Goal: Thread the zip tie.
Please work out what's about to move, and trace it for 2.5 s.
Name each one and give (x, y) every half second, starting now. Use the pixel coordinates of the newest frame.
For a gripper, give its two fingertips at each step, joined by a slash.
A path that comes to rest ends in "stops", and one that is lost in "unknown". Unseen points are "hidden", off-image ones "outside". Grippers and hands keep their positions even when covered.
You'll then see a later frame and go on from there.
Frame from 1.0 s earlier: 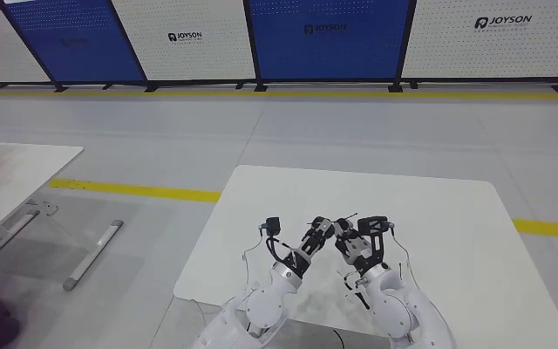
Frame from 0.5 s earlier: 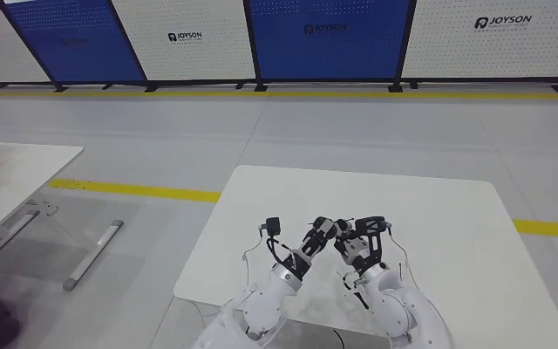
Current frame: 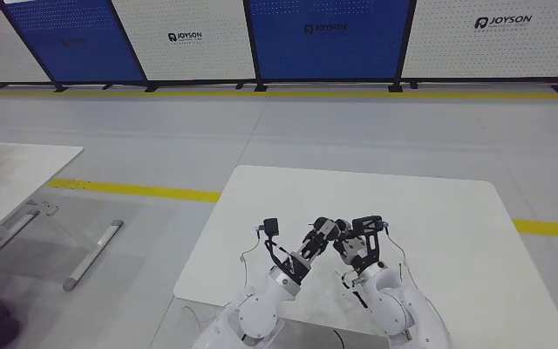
black zip tie: (339, 222) (323, 211) (295, 203) (289, 203) (287, 199) (286, 198)
robot's left gripper: (333, 219)/(333, 219) (321, 210)/(321, 210) (286, 200)/(286, 199) (285, 201)/(285, 201) (281, 196)/(281, 196) (281, 196)/(281, 196)
robot's right gripper: (331, 223)/(332, 223) (336, 219)/(342, 219) (392, 212)/(415, 219) (414, 214)/(430, 225) (490, 217)/(481, 243) (490, 217)/(481, 244)

